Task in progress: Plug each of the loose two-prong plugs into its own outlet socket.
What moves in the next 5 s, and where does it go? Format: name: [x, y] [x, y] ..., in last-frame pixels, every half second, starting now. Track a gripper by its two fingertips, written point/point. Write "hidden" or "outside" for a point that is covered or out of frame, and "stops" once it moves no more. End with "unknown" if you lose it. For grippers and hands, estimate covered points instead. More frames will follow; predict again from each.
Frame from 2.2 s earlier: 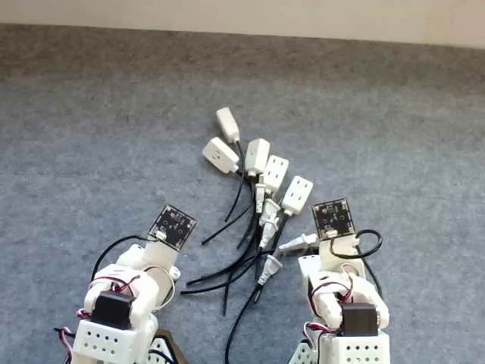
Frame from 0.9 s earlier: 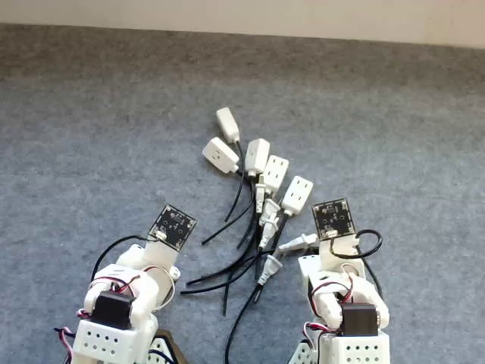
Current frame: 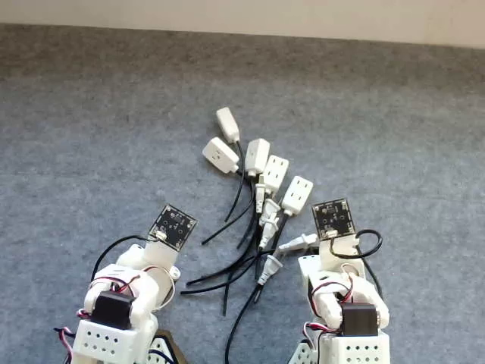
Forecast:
white outlet socket with black cord: [297, 195] [297, 195] [297, 195] [297, 195] [297, 195] [297, 195] [297, 195] hidden hidden hidden [234, 135]
left gripper: [156, 252]/[162, 255] [156, 252]/[162, 255] [152, 248]/[158, 250] [136, 225]/[142, 227] [163, 188]/[170, 191] [253, 166]/[262, 174] [278, 188]/[298, 213] [280, 186]/[310, 220] [276, 169]/[299, 197] [272, 153]/[287, 174] [211, 138]/[222, 157]
right gripper: [332, 250]/[339, 249] [331, 238]/[338, 237] [346, 221]/[354, 220] [365, 219]/[373, 219] [368, 238]/[375, 238] [371, 245]/[379, 246] [364, 241]/[372, 242] [361, 241]/[369, 241] stops

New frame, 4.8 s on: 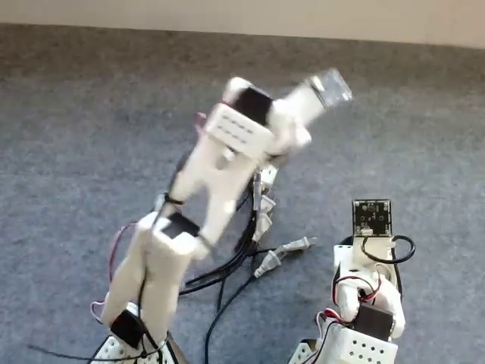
white outlet socket with black cord: [291, 141] [148, 127] [157, 229] [173, 261] stops
left gripper: [270, 143]/[280, 161] [123, 131]/[135, 151] [134, 222]/[140, 243] [154, 249]/[166, 283] [144, 226]/[158, 264] [139, 188]/[178, 209] [104, 187]/[148, 195] [74, 187]/[122, 184] [67, 188]/[113, 184] stops
right gripper: [361, 241]/[368, 241] [355, 240]/[363, 240] [354, 240]/[361, 240] [353, 240]/[361, 240] [345, 243]/[353, 242] [319, 253]/[326, 248] [286, 264]/[291, 248] [259, 272]/[262, 247] [257, 267]/[260, 248] stops

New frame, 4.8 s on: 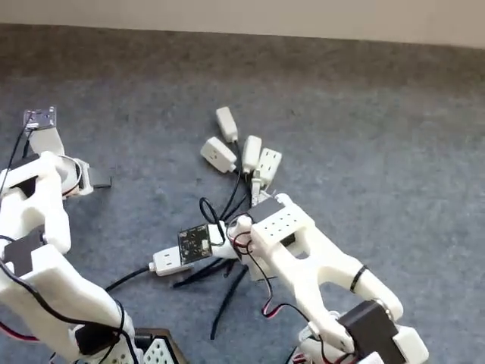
left gripper: [65, 188]/[111, 184] [65, 188]/[111, 184] [65, 188]/[111, 184] [65, 188]/[111, 184] [65, 188]/[111, 184] [63, 186]/[109, 187] [60, 167]/[107, 175] [58, 152]/[106, 165] [57, 146]/[106, 162] stops
right gripper: [258, 268]/[258, 250] [262, 264]/[263, 245] [265, 262]/[268, 241] [270, 263]/[271, 242] [274, 264]/[274, 242] [282, 263]/[285, 242] [287, 242]/[301, 225] [289, 239]/[304, 220] [292, 256]/[298, 231] [289, 254]/[293, 233] [285, 252]/[289, 234]

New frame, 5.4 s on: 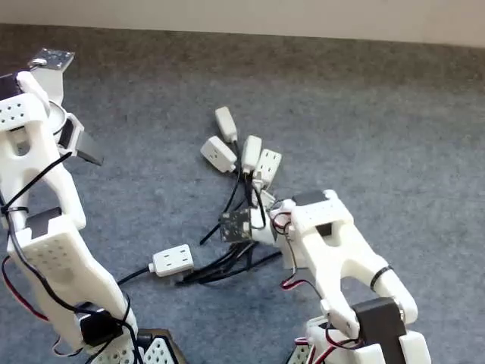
white two-prong plug with black cord: hidden hidden hidden hidden hidden hidden [211, 203] [207, 213] hidden hidden hidden
left gripper: [53, 147]/[102, 163] [50, 147]/[99, 164] [55, 131]/[108, 142] [60, 114]/[118, 121] [85, 160]/[152, 174] [120, 211]/[185, 225] [150, 222]/[212, 234] [152, 220]/[212, 230] [144, 212]/[206, 222] [123, 204]/[187, 210] [61, 179]/[129, 178]
right gripper: [283, 250]/[285, 235] [287, 244]/[287, 234] [291, 222]/[294, 213] [294, 200]/[302, 192] [272, 182]/[281, 176] [231, 184]/[243, 178] [204, 202]/[217, 195] [204, 213]/[217, 206] [217, 216]/[229, 210] [213, 219]/[224, 213] [197, 231]/[207, 222]

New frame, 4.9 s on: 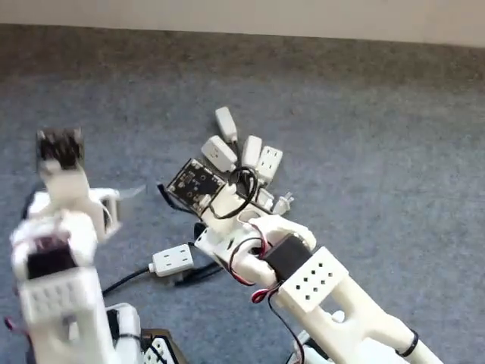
white two-prong plug with black cord: hidden hidden hidden hidden [233, 199] hidden hidden [207, 238] [213, 236] [221, 232] hidden
left gripper: [76, 188]/[145, 188] [4, 144]/[61, 139] [34, 143]/[91, 145] [65, 142]/[121, 152] [99, 160]/[154, 176] [137, 205]/[191, 226] [161, 232]/[213, 255] [161, 230]/[214, 251] [159, 229]/[213, 248] [132, 211]/[189, 222] [68, 173]/[130, 172]
right gripper: [199, 230]/[209, 221] [189, 236]/[199, 227] [202, 219]/[213, 212] [214, 202]/[227, 196] [219, 198]/[233, 193] [212, 213]/[226, 207] [206, 226]/[220, 220] [202, 242]/[214, 234] [210, 245]/[221, 235] [215, 238]/[225, 229] [207, 235]/[218, 229]

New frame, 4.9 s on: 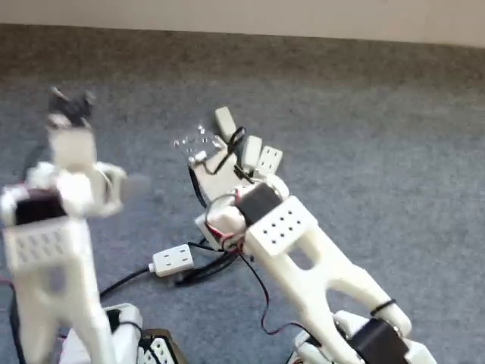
white outlet socket with black cord: [173, 261] [173, 261] [173, 261] [171, 262] [171, 262] [171, 262] [172, 262] [172, 261] [176, 262] [171, 260] [163, 251]
white two-prong plug with black cord: hidden hidden hidden hidden hidden hidden hidden hidden hidden [167, 235] [158, 229]
left gripper: [85, 181]/[149, 182] [0, 142]/[57, 133] [0, 159]/[19, 144] [0, 160]/[20, 145] [0, 161]/[20, 146] [0, 161]/[19, 146] [0, 161]/[19, 147] [0, 161]/[18, 147] [0, 161]/[25, 149] [14, 158]/[65, 158] [68, 155]/[117, 170]
right gripper: [211, 232]/[221, 226] [193, 245]/[205, 243] [186, 244]/[197, 244] [172, 242]/[183, 242] [166, 249]/[178, 249] [168, 250]/[180, 250] [171, 251]/[185, 250] [173, 252]/[190, 250] [170, 250]/[194, 245] [187, 221]/[215, 209] [262, 187]/[294, 178]

